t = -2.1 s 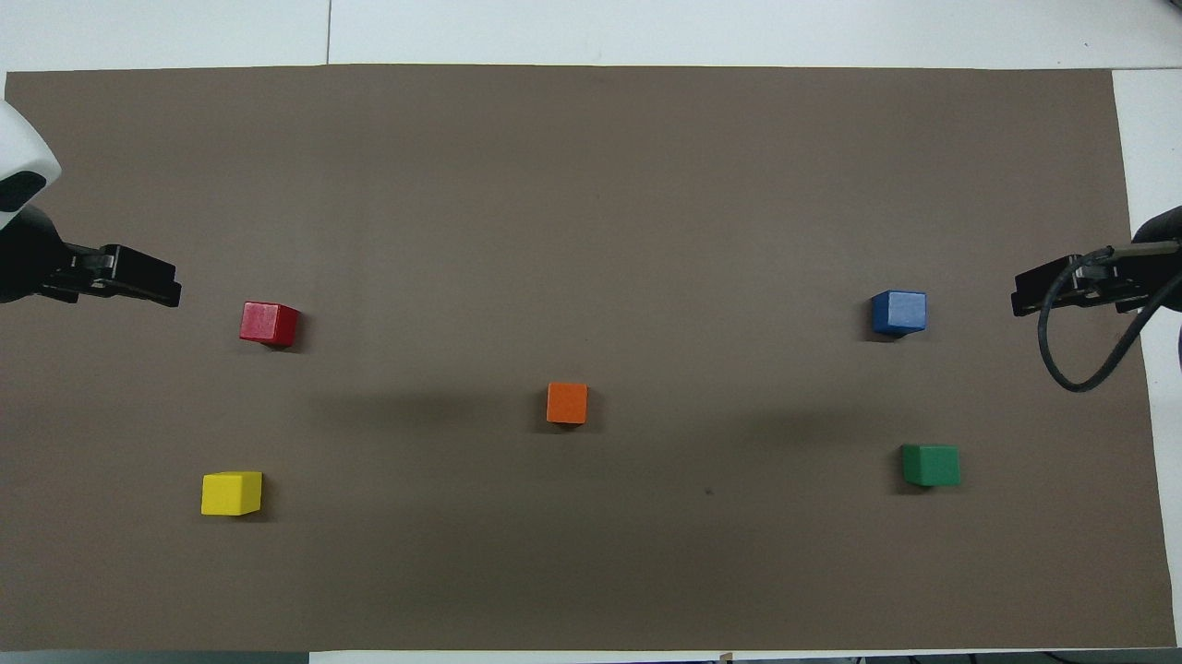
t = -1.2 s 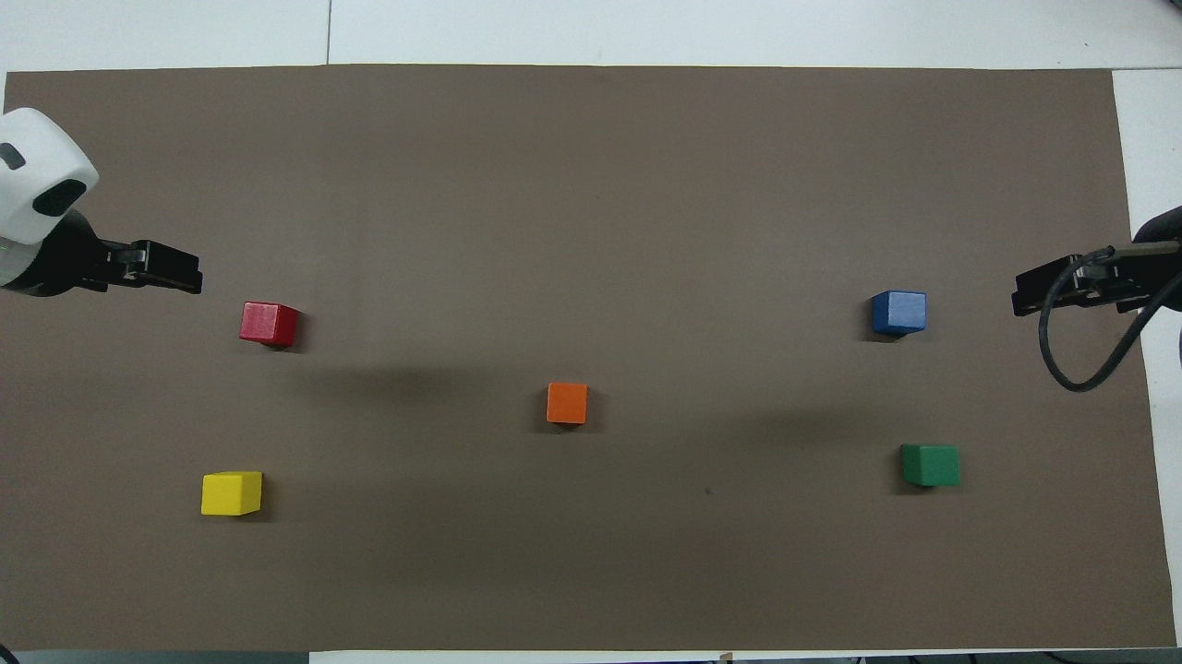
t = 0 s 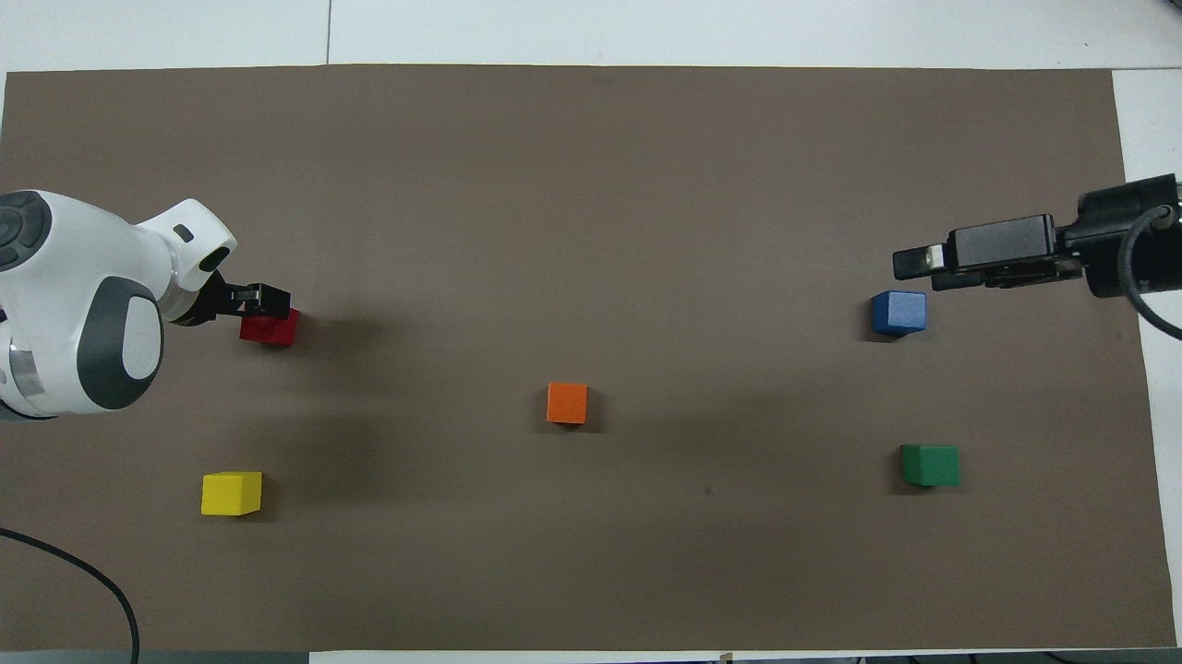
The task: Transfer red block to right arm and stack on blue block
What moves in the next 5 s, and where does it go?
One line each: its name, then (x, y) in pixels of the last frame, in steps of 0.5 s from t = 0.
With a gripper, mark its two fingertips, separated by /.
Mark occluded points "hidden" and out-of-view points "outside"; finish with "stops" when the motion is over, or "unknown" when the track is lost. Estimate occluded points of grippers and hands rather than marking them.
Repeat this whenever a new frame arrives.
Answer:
red block: (270, 325) (270, 325) (270, 325) (278, 312) (367, 310) (518, 267) (556, 301) (588, 350) (596, 354) (593, 347) (602, 321)
robot's left gripper: (276, 309)/(209, 311) (290, 315)/(225, 315) (289, 322)/(249, 323) (298, 298)/(261, 315) (388, 293)/(362, 344) (524, 242)/(534, 300) (559, 275)/(573, 328) (593, 333)/(602, 386) (599, 327)/(610, 379) (598, 322)/(609, 374) (542, 292)/(554, 366)
robot's right gripper: (930, 279)/(895, 267) (757, 302)/(777, 287) (666, 320)/(718, 303) (629, 344)/(699, 329) (606, 346)/(673, 331) (587, 355)/(649, 335) (582, 357)/(641, 336) (576, 359)/(633, 338) (570, 353)/(613, 337) (568, 346)/(601, 332) (561, 322)/(590, 303)

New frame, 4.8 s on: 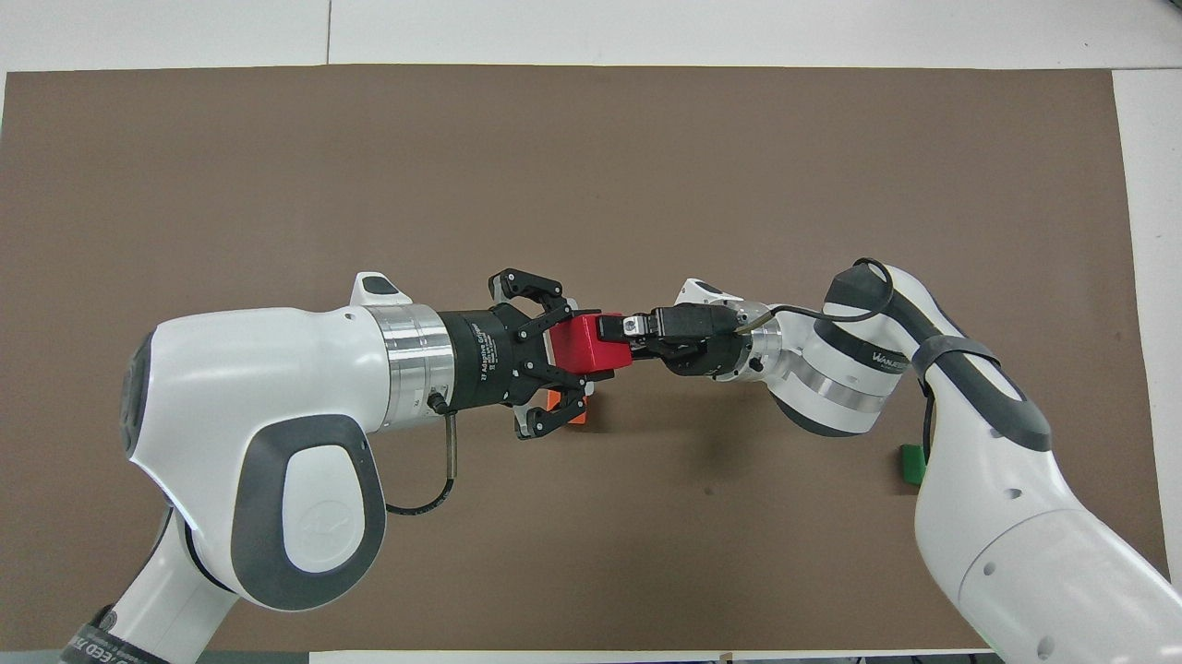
red block: (591, 343) (619, 286) (753, 255) (924, 250) (953, 256) (930, 282) (926, 297) (929, 302) (924, 310) stops
robot's left gripper: (594, 316)/(605, 370) (410, 262)/(411, 359) (281, 259)/(253, 343) (233, 312)/(160, 362) (196, 356)/(101, 371) (219, 345)/(123, 354) (227, 311)/(133, 318) (214, 309)/(121, 309) (212, 324)/(118, 321) (211, 322)/(116, 319) (200, 316)/(103, 307)
robot's right gripper: (565, 341)/(598, 328) (596, 288)/(613, 262) (749, 252)/(733, 233) (944, 238)/(900, 235) (973, 241)/(920, 244) (947, 270)/(900, 271) (943, 287)/(899, 285) (949, 294)/(906, 291) (943, 299)/(900, 297) stops

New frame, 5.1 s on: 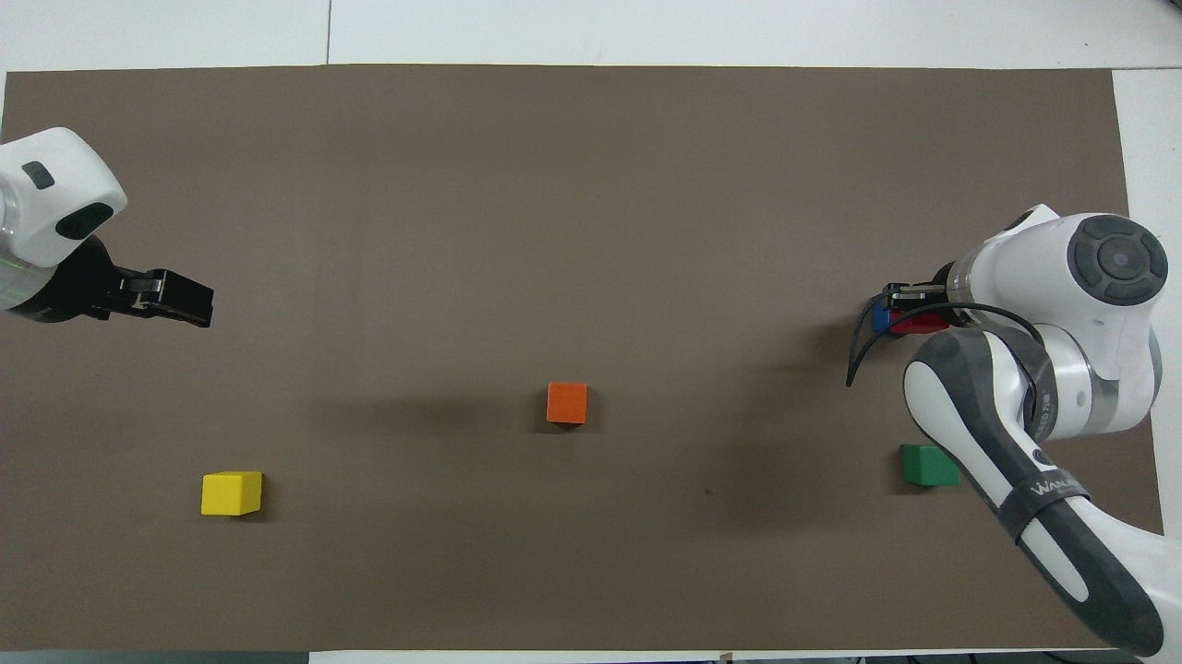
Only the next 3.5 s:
robot's right gripper: (937, 304)/(894, 303) (948, 304)/(887, 302) (969, 288)/(895, 283) (1032, 284)/(943, 281) (1097, 303)/(999, 302) (1112, 289)/(1012, 290) (1123, 284)/(1022, 285) (1121, 300)/(1020, 302)

